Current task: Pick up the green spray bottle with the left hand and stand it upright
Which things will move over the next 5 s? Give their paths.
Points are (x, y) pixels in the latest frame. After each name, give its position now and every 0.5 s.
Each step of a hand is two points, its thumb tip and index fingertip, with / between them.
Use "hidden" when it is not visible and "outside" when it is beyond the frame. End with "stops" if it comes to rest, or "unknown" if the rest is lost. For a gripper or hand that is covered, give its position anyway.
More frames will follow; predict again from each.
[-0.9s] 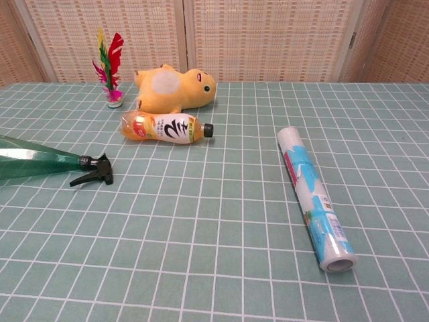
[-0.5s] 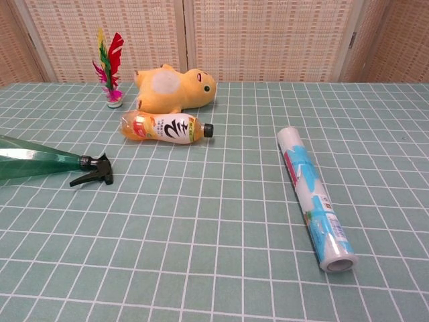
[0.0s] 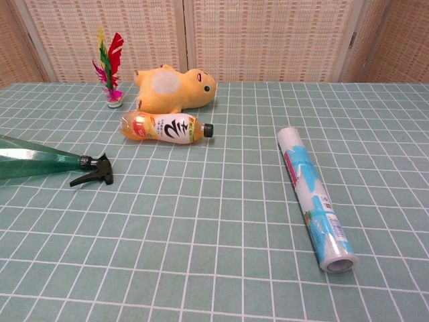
green spray bottle: (35, 160) (35, 160) (35, 160) (35, 160) (35, 160) (35, 160) (35, 160) (35, 160) (49, 148) (72, 119) (89, 76)
left robot hand: outside outside outside (56, 165)/(85, 112) (67, 175)/(93, 126) (66, 178)/(93, 132) (56, 172)/(82, 130) (50, 176)/(72, 139) (66, 159)/(78, 130) (99, 120)/(99, 96) (105, 52)/(96, 34)

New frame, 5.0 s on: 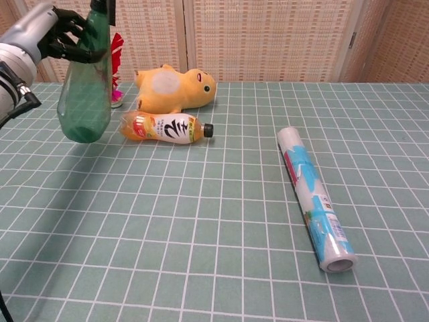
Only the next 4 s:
green spray bottle: (89, 76) (72, 68) (68, 57) (70, 55) (78, 71) (83, 72) (90, 72) stops
left robot hand: (105, 52)/(96, 34) (72, 39)/(54, 24) (63, 25)/(44, 12) (64, 24)/(44, 13) (72, 45)/(56, 34) (78, 46)/(59, 33) (82, 48)/(54, 17) (85, 48)/(55, 13) (68, 53)/(36, 11)

